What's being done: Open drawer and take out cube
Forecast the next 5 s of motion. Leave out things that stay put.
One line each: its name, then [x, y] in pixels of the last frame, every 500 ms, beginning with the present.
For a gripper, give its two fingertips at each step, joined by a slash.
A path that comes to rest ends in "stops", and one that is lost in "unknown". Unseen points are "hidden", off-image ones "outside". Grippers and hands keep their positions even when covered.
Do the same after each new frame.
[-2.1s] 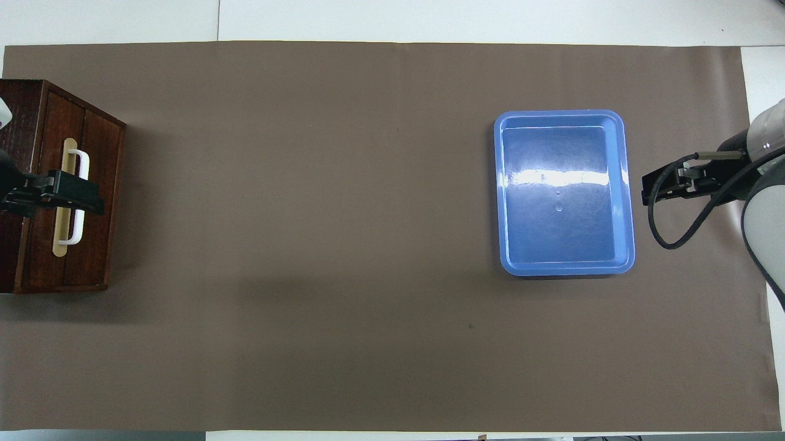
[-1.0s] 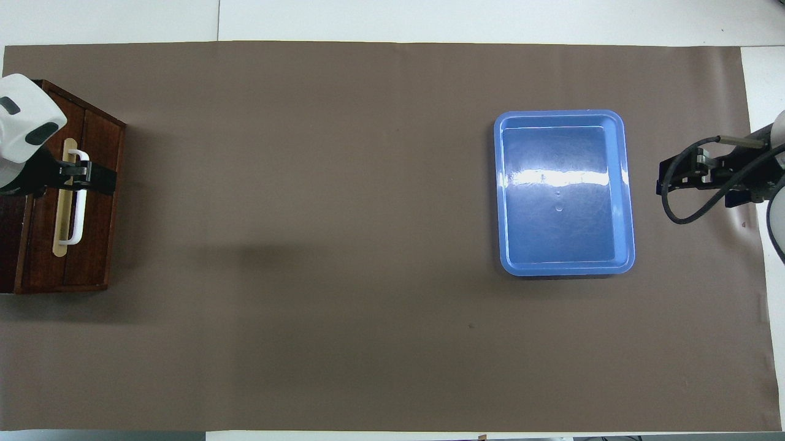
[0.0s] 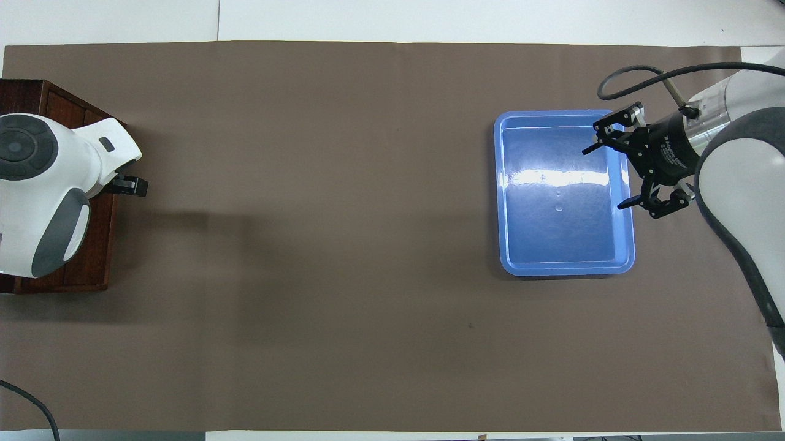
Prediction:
wooden drawer with white handle: [54, 195] [54, 195] [67, 193] [86, 190] [94, 190] stops
yellow cube: hidden hidden [85, 179] [99, 180] hidden hidden [115, 180] stops
robot's left gripper: [129, 187]/[72, 177] [134, 188]/[79, 180] [176, 180]/[124, 176] [213, 179]/[162, 175] [224, 182]/[173, 178] [211, 174]/[157, 171] [185, 156]/[124, 164] [103, 122]/[63, 165] [74, 119]/[64, 171] [89, 142]/[84, 192] [99, 154]/[94, 202]
robot's right gripper: [622, 200]/[589, 152] [549, 200]/[536, 143] [496, 200]/[488, 144] [485, 205]/[477, 149] [478, 209]/[471, 155] [478, 209]/[471, 154] [481, 207]/[474, 153] [480, 208]/[473, 153] [480, 208]/[473, 153] [479, 207]/[472, 153] [463, 195]/[452, 137]

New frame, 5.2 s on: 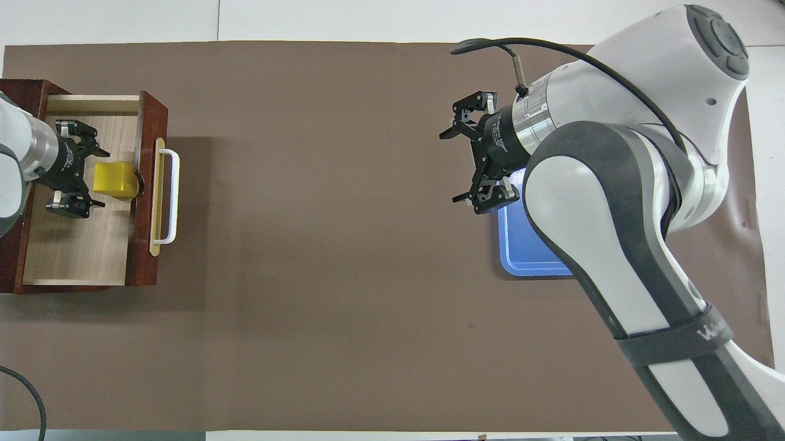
yellow cube: [115, 180] [113, 174] [117, 157] [183, 166] [255, 183] [294, 191] [307, 192] stops
robot's left gripper: [101, 155]/[97, 201] [101, 159]/[99, 187] [85, 139]/[84, 171] [180, 155]/[184, 186] [241, 173]/[247, 203] [281, 182]/[288, 213] [287, 180]/[295, 210] stops
robot's right gripper: [457, 195]/[445, 138] [432, 190]/[419, 133] [430, 186]/[417, 130] [425, 188]/[412, 132] [399, 206]/[384, 153] [390, 197]/[375, 145] [381, 192]/[367, 141] [370, 211]/[352, 161] [346, 221]/[329, 170] [338, 213]/[322, 163] [334, 210]/[319, 160]

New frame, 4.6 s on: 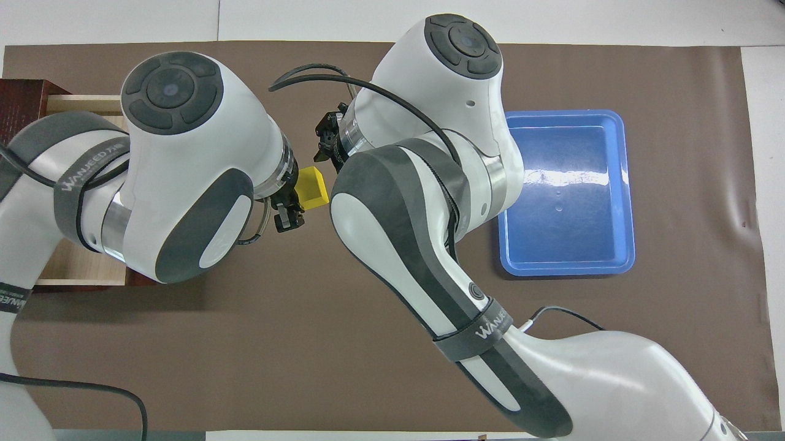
wooden drawer with white handle: [94, 190] [94, 190] [94, 190] [94, 190] [94, 190] [94, 190] [94, 190] [94, 190] [77, 189] [61, 192] [56, 194]
yellow cube: [308, 189] [308, 189] [308, 189] [308, 189] [307, 188] [312, 178] [359, 146] [490, 118] [558, 153] [544, 190] [534, 210]
robot's left gripper: [287, 177]/[295, 207] [287, 177]/[295, 207] [287, 177]/[296, 207] [288, 177]/[296, 208] [286, 176]/[294, 207] [238, 154]/[252, 205] [185, 161]/[191, 210] [151, 153]/[152, 202] [113, 150]/[108, 200] [66, 154]/[58, 204] [52, 156]/[44, 207]
robot's right gripper: [337, 211]/[321, 160] [334, 210]/[319, 160] [326, 212]/[312, 163] [321, 204]/[311, 169] [318, 200]/[309, 169] [322, 192]/[313, 160] [423, 132]/[415, 100] [528, 140]/[523, 112] [569, 167]/[565, 139] [548, 206]/[545, 180] [530, 229]/[526, 203]

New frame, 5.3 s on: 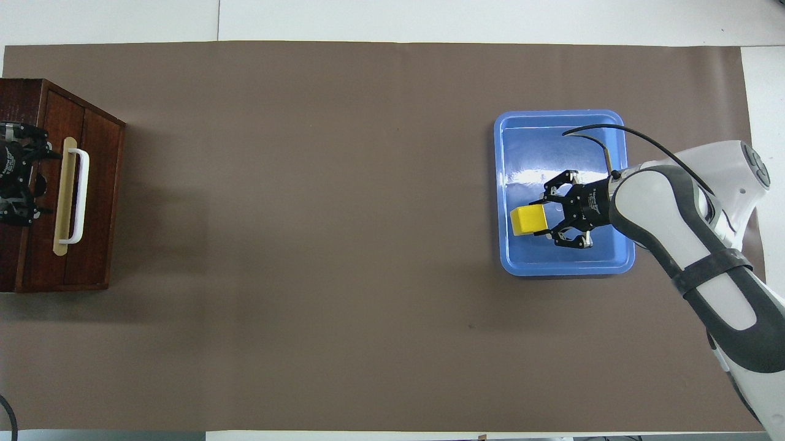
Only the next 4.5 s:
robot's left gripper: [52, 157]/[43, 207] [70, 152]/[57, 203] [100, 161]/[61, 209] [110, 191]/[47, 211] [128, 193]/[61, 202] [120, 193]/[53, 202] [120, 194]/[54, 203] [120, 194]/[54, 203] [115, 193]/[48, 203] [110, 193]/[43, 203]
robot's right gripper: [536, 233]/[532, 207] [539, 228]/[537, 203] [538, 238]/[537, 213] [534, 248]/[533, 223] [537, 251]/[537, 217] [544, 235]/[542, 192] [624, 217]/[590, 170] [707, 206]/[642, 194] [738, 197]/[667, 190] [763, 188]/[694, 182]

